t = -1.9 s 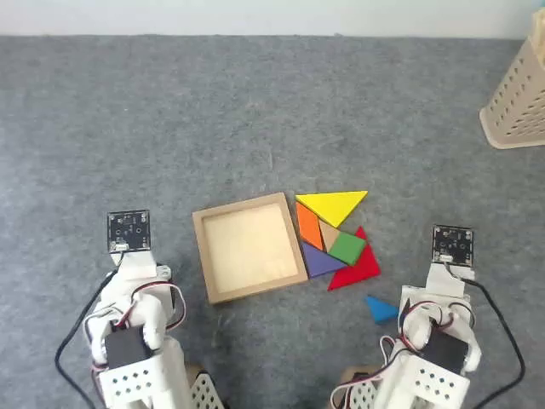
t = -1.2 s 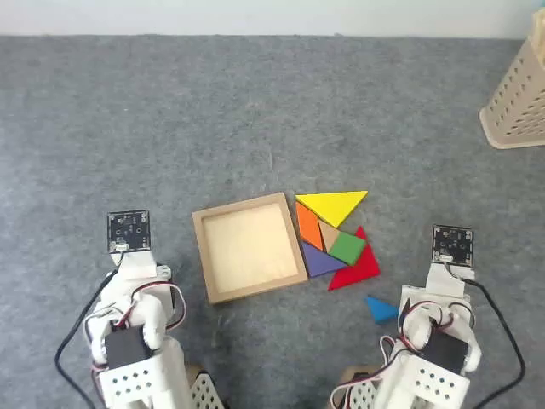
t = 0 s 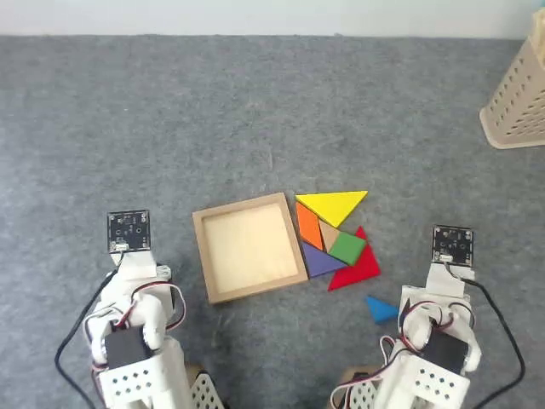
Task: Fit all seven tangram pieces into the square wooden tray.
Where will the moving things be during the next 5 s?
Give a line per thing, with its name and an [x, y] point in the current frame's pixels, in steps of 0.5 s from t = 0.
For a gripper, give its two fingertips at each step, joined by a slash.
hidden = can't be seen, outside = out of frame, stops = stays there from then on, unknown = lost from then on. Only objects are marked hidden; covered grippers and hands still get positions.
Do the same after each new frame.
square wooden tray: [250, 248] [250, 248] [250, 248] [250, 248] [250, 248] [250, 248] [252, 248] [252, 248] [252, 248] [266, 241] [287, 228]
large yellow triangle: [333, 205] [333, 205] [333, 205] [333, 205] [333, 205] [334, 205] [339, 204] hidden [353, 197] [353, 197] hidden
orange parallelogram: [309, 226] [309, 226] [309, 226] [309, 226] hidden hidden [313, 225] [330, 222] hidden [330, 222] [348, 218]
medium purple triangle: [319, 262] [319, 262] [319, 262] [319, 262] [319, 262] [319, 262] [319, 262] [319, 262] [319, 262] [333, 253] [351, 249]
small tan triangle: [329, 234] [329, 234] [329, 234] [329, 234] hidden hidden hidden [347, 230] hidden hidden hidden
green square: [347, 248] [347, 248] [347, 248] [347, 248] hidden [347, 248] [348, 248] [351, 251] hidden [359, 248] [383, 245]
right gripper: [417, 307]/[427, 308] [409, 305]/[419, 305] [412, 303]/[423, 301] [376, 255]/[386, 252] [313, 236]/[322, 230] [287, 235]/[296, 229] [304, 223]/[313, 218] [324, 214]/[334, 210] [289, 239]/[297, 233] [307, 225]/[316, 221] [330, 217]/[340, 214]

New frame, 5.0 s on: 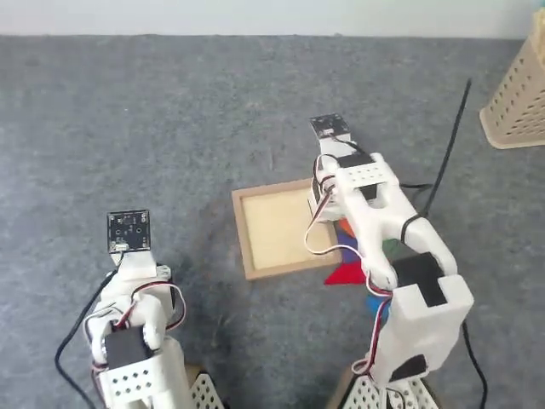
square wooden tray: [287, 228] [297, 230] stops
large red triangle: [359, 268] [365, 272] [366, 273] [366, 273] [366, 273] [367, 271] [367, 270] [367, 270] [368, 270] [378, 283] [373, 281]
medium purple triangle: [351, 249] [360, 250] hidden hidden [358, 233] [357, 232] [356, 232] hidden [356, 232] [356, 232] hidden
green square: [383, 245] [395, 240] hidden hidden [397, 239] hidden hidden hidden hidden hidden hidden
right gripper: [330, 217]/[340, 214] [347, 223]/[357, 221] [368, 260]/[374, 253] [380, 287]/[383, 274] [378, 290]/[383, 273] [370, 282]/[383, 269] [361, 272]/[387, 265] [358, 259]/[392, 256] [357, 259]/[394, 256] [366, 279]/[399, 273] [363, 280]/[395, 274]

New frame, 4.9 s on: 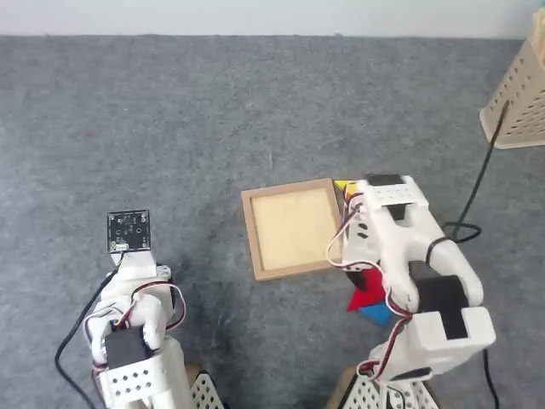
large red triangle: [372, 285] [377, 268] [381, 257] [381, 260] [384, 266] [386, 270] [387, 273] [381, 274] [375, 272] [373, 263] [371, 253]
medium purple triangle: hidden hidden [355, 231] [357, 228] [357, 228] [357, 228] [357, 228] [357, 227] [356, 225] [353, 215] [351, 206]
right gripper: [360, 286]/[393, 279] [372, 254]/[404, 254] [362, 254]/[398, 250] [367, 256]/[400, 252] [369, 261]/[402, 256] [375, 256]/[408, 254] [379, 261]/[412, 261] [371, 272]/[401, 269] [363, 271]/[390, 266] [364, 260]/[384, 256] [365, 249]/[378, 247]

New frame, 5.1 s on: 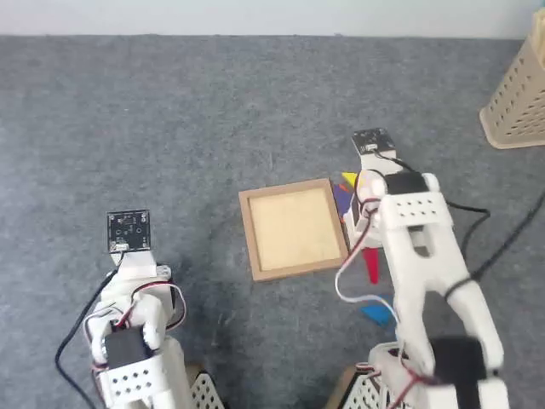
large red triangle: [370, 251] [332, 244] [294, 236] [272, 232] [272, 231] [273, 231] [272, 231] [267, 235] stops
right gripper: [365, 246]/[376, 245] [327, 240]/[338, 238] [289, 234]/[300, 231] [269, 229]/[280, 226] [274, 224]/[287, 221] [280, 219]/[294, 216] [280, 220]/[293, 217] [269, 228]/[280, 224] [322, 201]/[335, 198] [375, 193]/[391, 181] [381, 196]/[390, 172]

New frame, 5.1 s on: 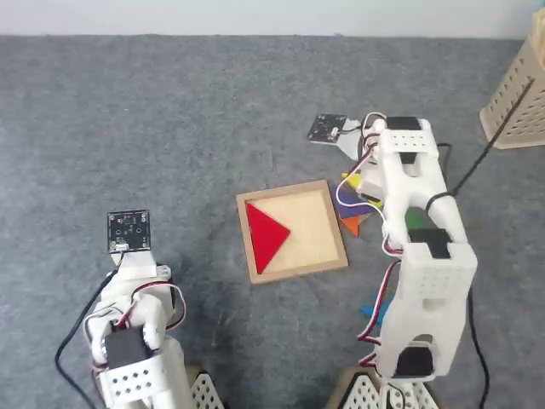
large yellow triangle: [376, 187] [394, 204] [399, 208] [400, 210] [401, 208] [404, 207] [405, 208] [404, 208] [403, 210] [401, 219] [383, 256]
green square: [409, 228] hidden [411, 240] [411, 240] [411, 240] hidden hidden hidden hidden hidden hidden
right gripper: [380, 197]/[387, 170] [393, 215]/[399, 188] [400, 213]/[409, 189] [407, 226]/[414, 195] [403, 230]/[412, 197] [388, 228]/[410, 196] [381, 225]/[409, 195] [380, 223]/[407, 195] [378, 221]/[404, 195] [367, 217]/[388, 197] [338, 221]/[351, 202]

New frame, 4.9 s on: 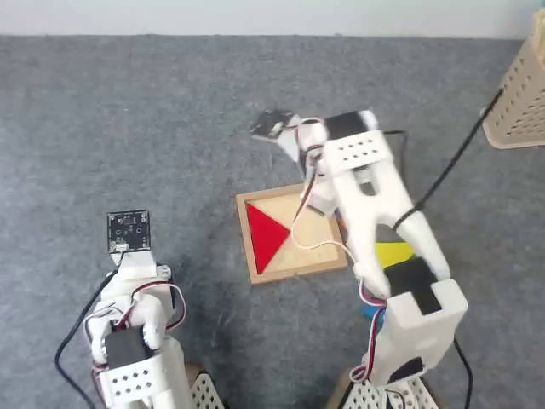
large yellow triangle: [383, 256] [383, 256] hidden [383, 256] [381, 251] [387, 243] [356, 227] [308, 203] [289, 203] stops
right gripper: [328, 214]/[342, 196] [377, 250]/[387, 224] [390, 287]/[392, 252] [393, 290]/[392, 245] [391, 279]/[390, 239] [393, 266]/[394, 233] [361, 242]/[362, 216] [315, 222]/[315, 197] [298, 219]/[297, 192] [304, 209]/[305, 180] [311, 199]/[314, 169]

